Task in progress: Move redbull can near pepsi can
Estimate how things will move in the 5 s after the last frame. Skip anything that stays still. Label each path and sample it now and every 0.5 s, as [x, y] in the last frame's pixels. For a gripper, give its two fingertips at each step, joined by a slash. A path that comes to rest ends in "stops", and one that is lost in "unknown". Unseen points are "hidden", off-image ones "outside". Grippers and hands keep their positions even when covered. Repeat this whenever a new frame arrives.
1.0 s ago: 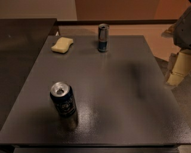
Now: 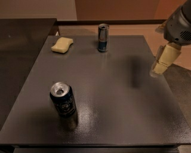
slim blue and silver Red Bull can: [103, 38] [103, 38] [103, 38] [103, 38] [103, 38] [103, 38] [104, 38] [104, 38] [104, 39] [105, 45] [104, 52]
robot gripper with beige fingers: [154, 74]/[156, 30] [138, 65]/[143, 30] [122, 55]/[129, 30] [109, 46]/[117, 30] [101, 42]/[107, 29] [98, 40]/[105, 29] [100, 38]/[104, 30] [102, 37]/[105, 31] [103, 38]/[105, 31] [104, 44]/[106, 35] [104, 52]/[105, 41]

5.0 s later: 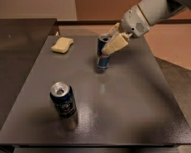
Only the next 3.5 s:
slim blue and silver Red Bull can: [104, 52] [100, 60] [96, 71] [96, 72] [94, 79] [91, 84] [90, 86] [89, 87]
robot gripper with beige fingers: [104, 52]/[105, 41] [101, 61]/[102, 49] [97, 73]/[97, 58] [96, 75]/[96, 60] [94, 81]/[94, 65] [92, 86]/[91, 70] [91, 88]/[90, 72] [90, 90]/[89, 74]

